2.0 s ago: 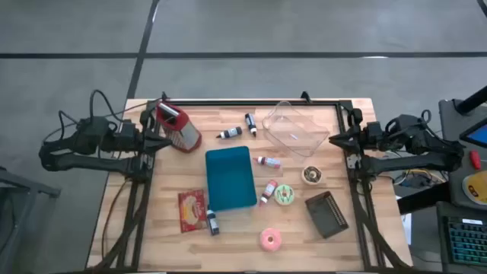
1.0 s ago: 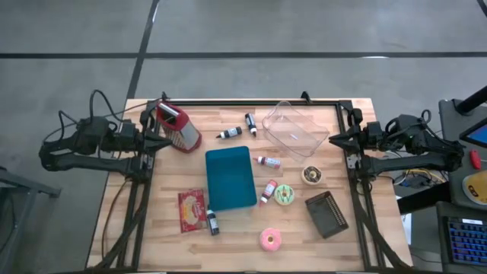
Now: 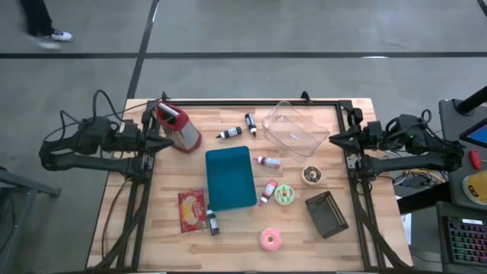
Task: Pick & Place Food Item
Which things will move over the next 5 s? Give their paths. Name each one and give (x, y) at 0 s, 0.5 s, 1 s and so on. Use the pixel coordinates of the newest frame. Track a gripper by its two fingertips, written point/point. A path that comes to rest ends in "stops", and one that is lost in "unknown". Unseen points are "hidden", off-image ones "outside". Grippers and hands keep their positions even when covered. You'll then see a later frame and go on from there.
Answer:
robot's left gripper: (175, 142)/(175, 142) (177, 141)/(176, 142) (180, 138)/(180, 139) (190, 143)/(190, 144) (199, 147)/(199, 148) (206, 151)/(206, 151) (211, 155)/(211, 155) (215, 158)/(215, 158) stops
robot's right gripper: (328, 141)/(328, 140) (327, 142)/(327, 140) (318, 144)/(318, 142) (307, 148)/(307, 147) (300, 151)/(300, 150) (293, 155)/(293, 154) (288, 159)/(288, 157) (284, 163)/(284, 162) (281, 168)/(281, 167) (280, 174)/(280, 173) (279, 170)/(279, 168)

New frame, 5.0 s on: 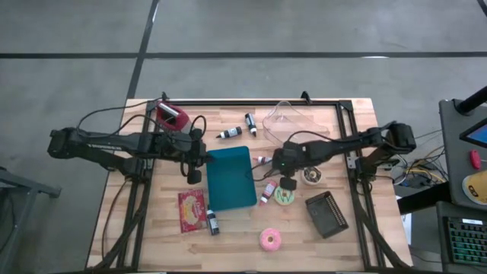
robot's left gripper: (216, 159)/(216, 159) (216, 157)/(216, 157) (217, 162)/(217, 163) (221, 166)/(221, 166) (221, 171)/(221, 172) (221, 171)/(221, 172) (222, 171)/(222, 172) (221, 160)/(222, 173) (220, 156)/(222, 171) stops
robot's right gripper: (279, 170)/(279, 168) (273, 172)/(273, 163) (271, 179)/(271, 167) (273, 180)/(273, 168) (273, 180)/(273, 169) (273, 177)/(273, 166) (271, 173)/(271, 162) stops

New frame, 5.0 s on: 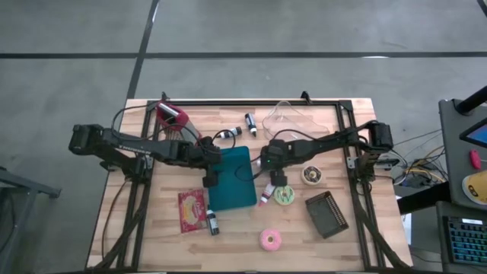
pink food coloring bottle: (266, 164) (265, 167) (265, 167) (262, 169) (258, 163) (261, 154) (269, 145) (277, 134) (284, 125) (286, 128) (291, 131)
robot's left gripper: (221, 156)/(223, 171) (221, 156)/(223, 171) (221, 156)/(223, 171) (221, 156)/(223, 171) (221, 156)/(223, 171) (224, 155)/(226, 170) (234, 154)/(235, 169) (236, 149)/(238, 165) stops
robot's right gripper: (270, 172)/(269, 161) (267, 172)/(267, 165) (269, 172)/(269, 169) (266, 174)/(266, 171) (263, 164)/(263, 161) (259, 156)/(259, 153) (269, 148)/(270, 145) (276, 137)/(277, 134) (283, 127)/(285, 125) (285, 131)/(287, 129) (291, 135)/(292, 132)

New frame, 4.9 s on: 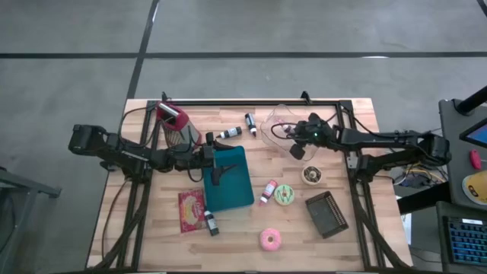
pink food coloring bottle: (291, 131) (290, 130) (289, 129) (288, 128) (277, 123) (273, 121) (273, 120) (275, 121) (277, 123) (280, 127) (284, 133)
robot's right gripper: (289, 134)/(291, 132) (295, 137)/(296, 134) (297, 139)/(298, 136) (286, 130)/(288, 128) (274, 127)/(276, 125) (272, 123)/(273, 121) (271, 123)/(273, 120) (274, 125)/(276, 123) (278, 130)/(279, 128) (280, 132)/(281, 129) (285, 136)/(286, 134)

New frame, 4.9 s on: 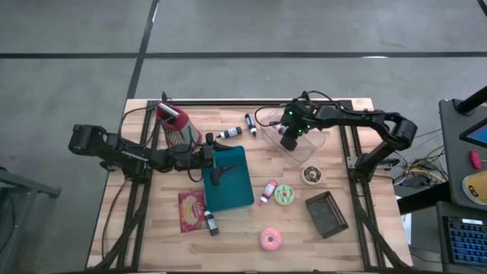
robot's right gripper: (284, 136)/(285, 133) (285, 141)/(286, 139) (283, 141)/(285, 137) (283, 142)/(285, 135) (279, 135)/(282, 129) (276, 136)/(278, 128) (275, 165)/(274, 156) (278, 184)/(276, 175) (279, 185)/(277, 175) (280, 189)/(278, 180) (286, 194)/(285, 185)

